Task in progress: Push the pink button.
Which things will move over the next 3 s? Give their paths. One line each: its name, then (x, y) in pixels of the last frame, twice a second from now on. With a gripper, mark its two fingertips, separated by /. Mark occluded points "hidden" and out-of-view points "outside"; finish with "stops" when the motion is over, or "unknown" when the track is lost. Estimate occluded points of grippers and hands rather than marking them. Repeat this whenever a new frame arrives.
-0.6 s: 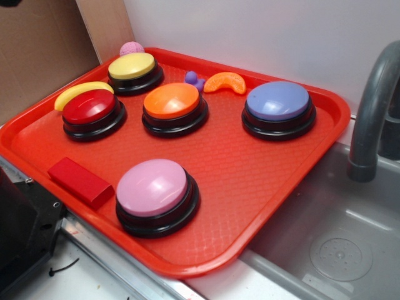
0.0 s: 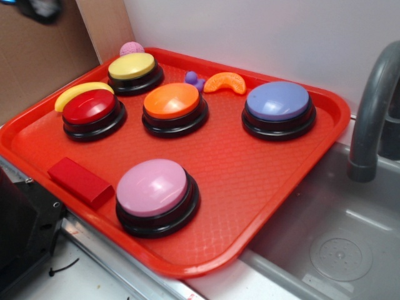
robot's right gripper: (34, 14)/(62, 31) (158, 101)/(167, 139) (178, 144)/(185, 184) (176, 163)/(178, 204) (179, 166)/(181, 206) (180, 174)/(184, 211) (163, 134)/(167, 175)

